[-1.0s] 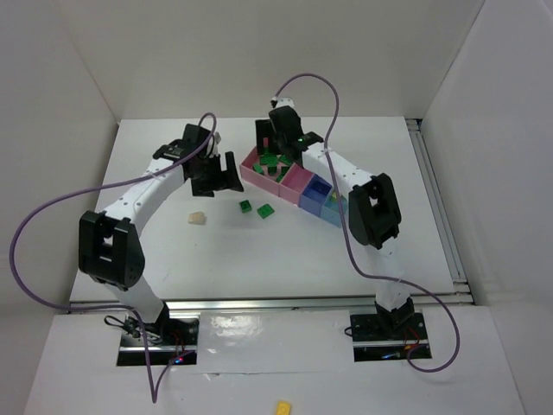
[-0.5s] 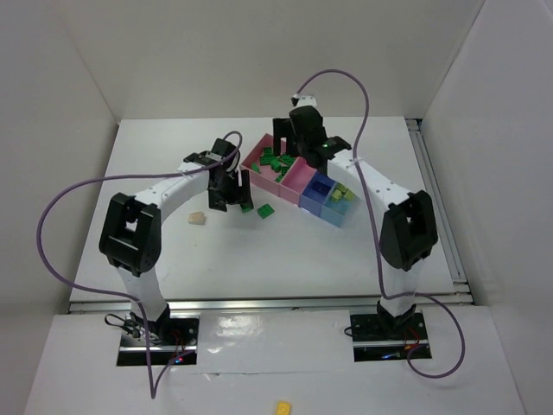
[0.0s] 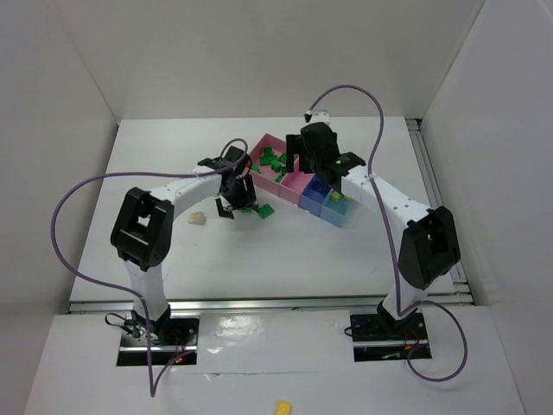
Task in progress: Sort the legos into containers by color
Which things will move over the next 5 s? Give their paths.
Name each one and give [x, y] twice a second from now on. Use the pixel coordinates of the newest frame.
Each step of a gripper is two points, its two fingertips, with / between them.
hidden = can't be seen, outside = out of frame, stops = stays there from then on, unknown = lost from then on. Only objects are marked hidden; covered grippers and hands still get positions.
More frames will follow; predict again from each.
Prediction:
small green lego brick: [245, 206] [245, 206] [246, 207] [240, 191] hidden [270, 157] stops
robot's left gripper: [233, 217]/[254, 211] [236, 219]/[254, 213] [241, 211]/[251, 207] [239, 196]/[242, 195] [255, 142]/[277, 137] [242, 149]/[268, 145] [204, 160]/[231, 152] [199, 164]/[225, 155] [200, 168]/[225, 159] stops
robot's right gripper: [291, 161]/[318, 160] [294, 162]/[322, 161] [293, 163]/[321, 161] [294, 173]/[322, 171] [293, 199]/[320, 195] [270, 227]/[295, 219] [259, 226]/[283, 216] [257, 220]/[276, 212] [257, 216]/[273, 209] [257, 212]/[271, 207] [248, 211]/[268, 203]

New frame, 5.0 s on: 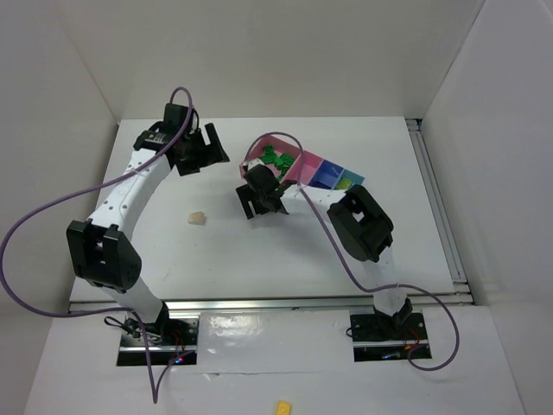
beige lego brick: [197, 218] [197, 218] [197, 218] [197, 218] [199, 216] [215, 197] hidden hidden [294, 184] stops
robot's left gripper: [200, 169]/[224, 160] [196, 170]/[221, 160] [184, 188]/[210, 177] [182, 220]/[206, 207] [195, 225]/[206, 216] [207, 209]/[214, 205] [289, 154]/[296, 153] [297, 170]/[304, 169] [289, 172]/[314, 169] [251, 156]/[279, 153] [195, 173]/[225, 166]
robot's right gripper: [249, 212]/[269, 203] [249, 207]/[257, 203] [260, 163]/[270, 161] [267, 164]/[291, 160] [271, 163]/[297, 159] [285, 164]/[312, 162] [331, 172]/[359, 181] [349, 173]/[376, 186] [343, 177]/[372, 190] [351, 182]/[379, 195] [350, 184]/[379, 198]

